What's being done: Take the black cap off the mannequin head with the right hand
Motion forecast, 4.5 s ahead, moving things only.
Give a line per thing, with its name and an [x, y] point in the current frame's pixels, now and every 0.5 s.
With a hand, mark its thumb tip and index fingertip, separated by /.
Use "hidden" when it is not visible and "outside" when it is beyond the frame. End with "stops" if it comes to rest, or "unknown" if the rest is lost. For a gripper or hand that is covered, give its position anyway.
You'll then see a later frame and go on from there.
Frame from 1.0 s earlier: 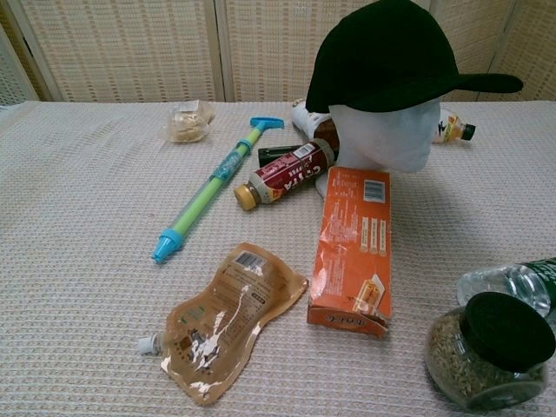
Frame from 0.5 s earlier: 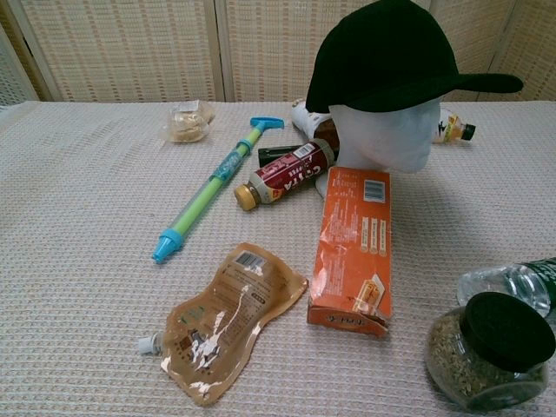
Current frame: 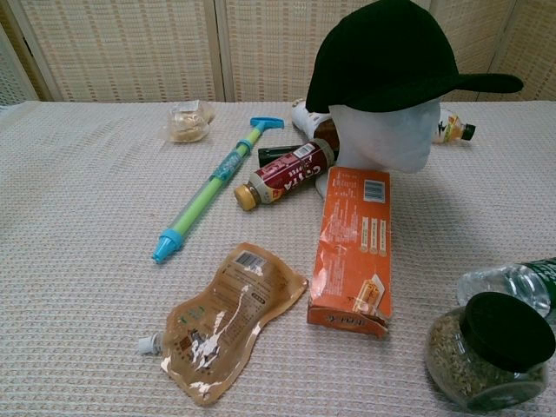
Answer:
black baseball cap: [395, 63] [395, 63] [393, 59] [395, 51] [401, 43] [391, 35] [456, 43] [513, 109] [506, 167] [502, 169]
right robot hand: outside [538, 106]/[526, 57] [464, 96]/[461, 63] [455, 60]/[460, 38] [472, 19]/[469, 2] outside outside outside outside [554, 155]/[523, 127]

